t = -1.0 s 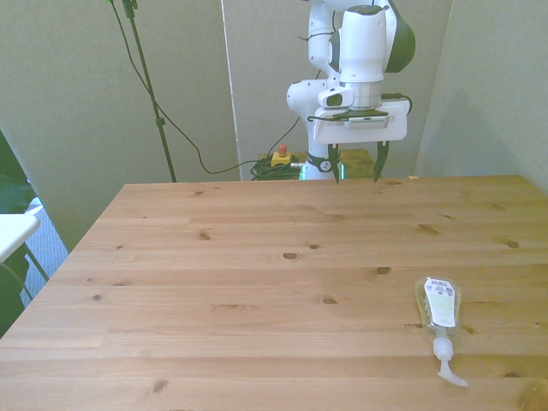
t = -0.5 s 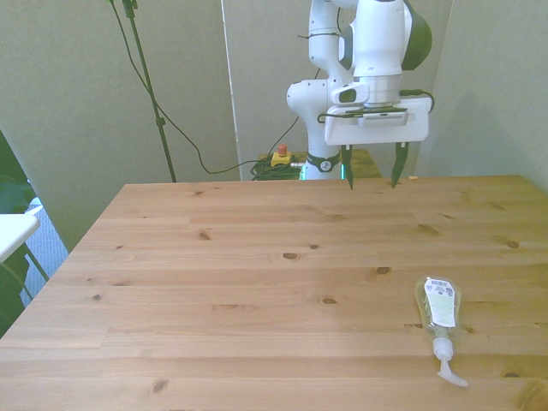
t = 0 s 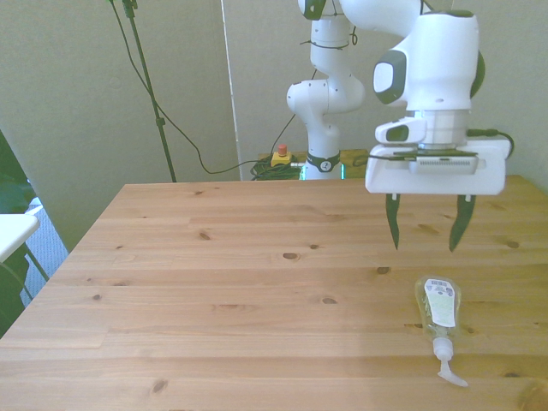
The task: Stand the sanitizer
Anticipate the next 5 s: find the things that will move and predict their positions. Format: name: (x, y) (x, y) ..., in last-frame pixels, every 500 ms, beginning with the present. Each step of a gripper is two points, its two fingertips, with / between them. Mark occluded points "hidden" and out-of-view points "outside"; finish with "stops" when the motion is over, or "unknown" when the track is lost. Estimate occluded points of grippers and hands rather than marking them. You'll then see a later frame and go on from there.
clear sanitizer pump bottle: (439, 319) (439, 319) (439, 319) (438, 317) (435, 314) (432, 311) (436, 305) (441, 299) (394, 273) (376, 259) (374, 259)
robot gripper: (397, 250)/(451, 251) (426, 316)/(493, 323) (415, 357)/(481, 370) (409, 362)/(466, 376) (412, 359)/(451, 368) (415, 357)/(435, 361) (424, 327)/(442, 331) (435, 291)/(455, 294) (390, 250)/(406, 254) (372, 232)/(387, 236) (367, 231)/(385, 236)

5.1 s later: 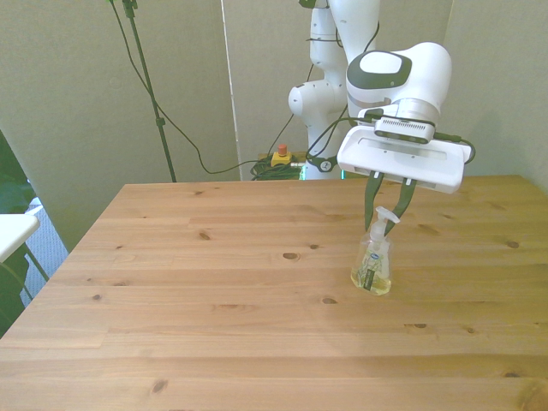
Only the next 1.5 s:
robot gripper: (366, 231)/(384, 236) (373, 225)/(409, 233) (364, 198)/(407, 201) (335, 165)/(375, 165)

